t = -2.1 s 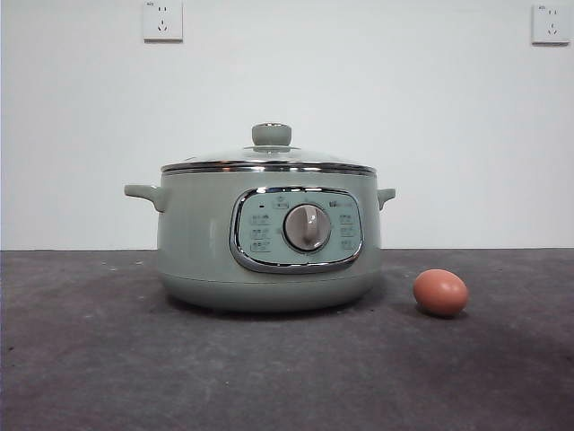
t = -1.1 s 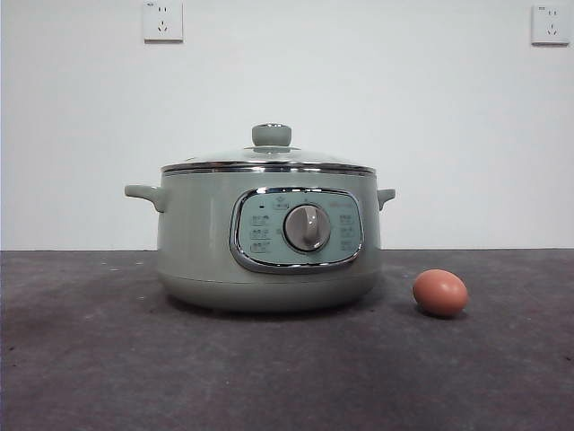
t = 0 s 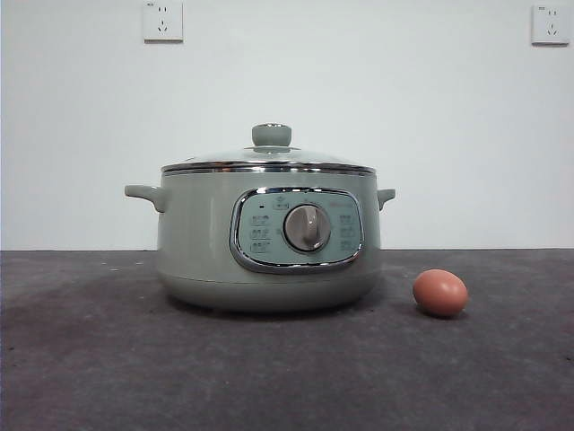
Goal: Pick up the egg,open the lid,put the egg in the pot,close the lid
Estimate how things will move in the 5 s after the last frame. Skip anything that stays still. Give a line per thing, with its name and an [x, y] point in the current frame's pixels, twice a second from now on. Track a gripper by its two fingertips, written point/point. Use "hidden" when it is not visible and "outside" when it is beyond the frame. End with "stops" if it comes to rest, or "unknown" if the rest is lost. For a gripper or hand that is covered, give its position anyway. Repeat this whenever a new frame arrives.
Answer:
glass pot lid with knob: [269, 157] [269, 157] [269, 157] [269, 157] [269, 157] [269, 157] [269, 157] [267, 147] [261, 121] hidden hidden
left gripper: outside outside outside [176, 36]/[223, 27] [244, 134]/[296, 123] [250, 144]/[300, 134] [252, 144]/[297, 137] [251, 132]/[290, 130] [243, 101]/[283, 98] outside outside
right gripper: outside outside outside outside outside outside outside outside outside [457, 154]/[534, 185] [412, 264]/[486, 273]

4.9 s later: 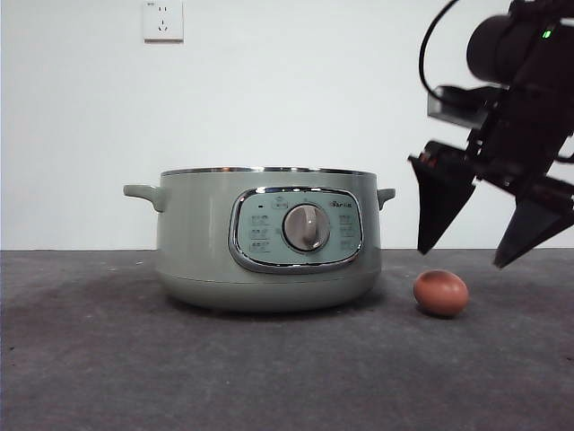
brown egg: [440, 293] [440, 293] [443, 274] [449, 223] [354, 91] hidden hidden hidden hidden hidden hidden
glass pot lid with knob: hidden hidden hidden hidden hidden hidden hidden hidden hidden [165, 2] [220, 55]
right gripper: [422, 254]/[497, 267] [402, 284]/[471, 287] [414, 277]/[471, 277] [427, 223]/[475, 220] [336, 87]/[374, 93] [277, 169]/[309, 176] [265, 212]/[308, 218] [261, 147]/[311, 158] [299, 7]/[351, 31] outside outside

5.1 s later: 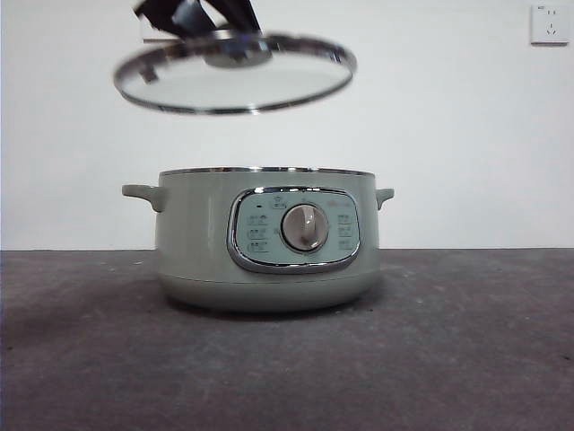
glass pot lid with knob: [235, 69] [262, 141] [267, 156] stops
left gripper: [213, 43]/[257, 35] [245, 123]/[285, 119] [252, 143]/[291, 142] [252, 144]/[291, 143] [252, 145]/[291, 143] [244, 129]/[284, 122] [220, 62]/[257, 47] outside outside outside outside

